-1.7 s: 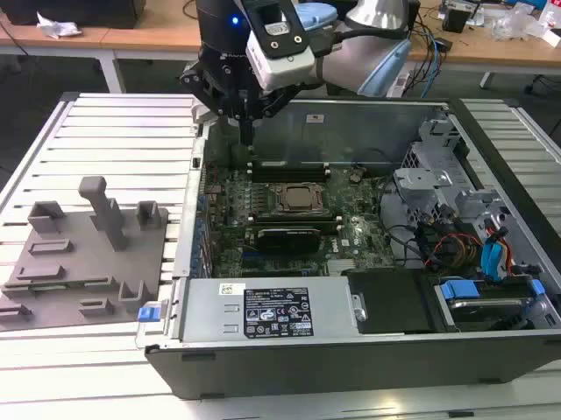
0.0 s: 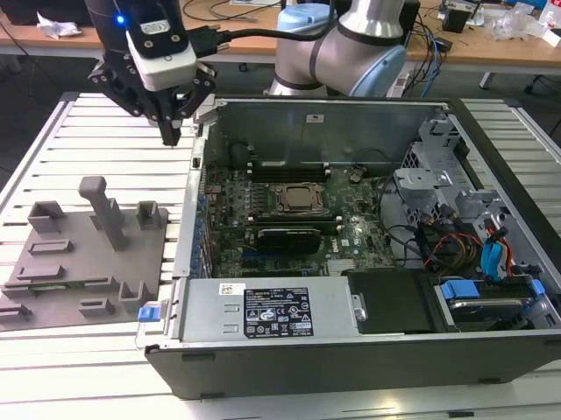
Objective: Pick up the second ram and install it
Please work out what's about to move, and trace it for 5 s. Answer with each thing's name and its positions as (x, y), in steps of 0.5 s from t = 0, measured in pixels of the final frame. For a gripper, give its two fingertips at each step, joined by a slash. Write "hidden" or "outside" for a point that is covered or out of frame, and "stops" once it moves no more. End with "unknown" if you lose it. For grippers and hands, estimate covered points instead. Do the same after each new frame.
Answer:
gripper: (167, 144)/(174, 144) (151, 145)/(157, 144) (134, 145)/(141, 144) (118, 145)/(124, 144) (95, 148)/(101, 147) (67, 153)/(73, 152) (49, 161)/(56, 160) (35, 168)/(42, 168) (24, 174)/(31, 174) (11, 187)/(18, 187) (6, 193)/(13, 193)

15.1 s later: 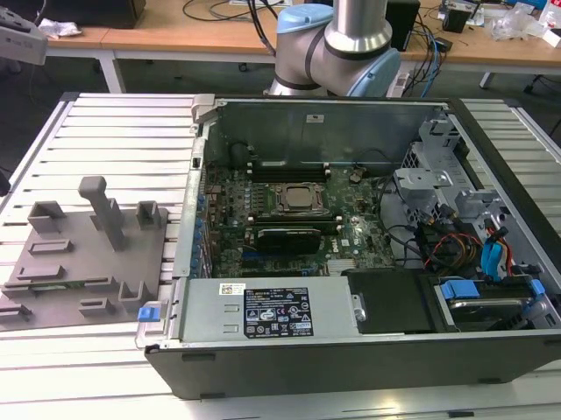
gripper: (4, 194)/(7, 187) (5, 194)/(8, 187) (5, 195)/(9, 188) (5, 195)/(10, 188) (5, 195)/(10, 188) (5, 195)/(10, 188) (3, 200)/(14, 184) (2, 203)/(17, 183) (3, 206)/(19, 185) (4, 209)/(19, 187) (6, 211)/(20, 190)

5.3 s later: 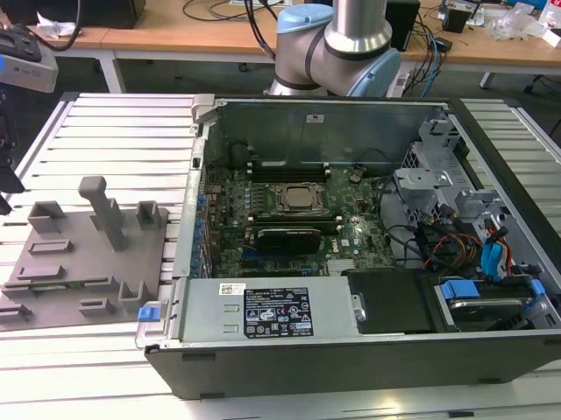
gripper: (7, 213)/(21, 192) (9, 216)/(23, 194) (11, 219)/(24, 197) (14, 224)/(27, 202) (17, 228)/(30, 207) (19, 231)/(32, 210) (21, 234)/(33, 213) (23, 237)/(35, 215) (25, 240)/(37, 218) (27, 243)/(39, 221) (29, 246)/(41, 224)

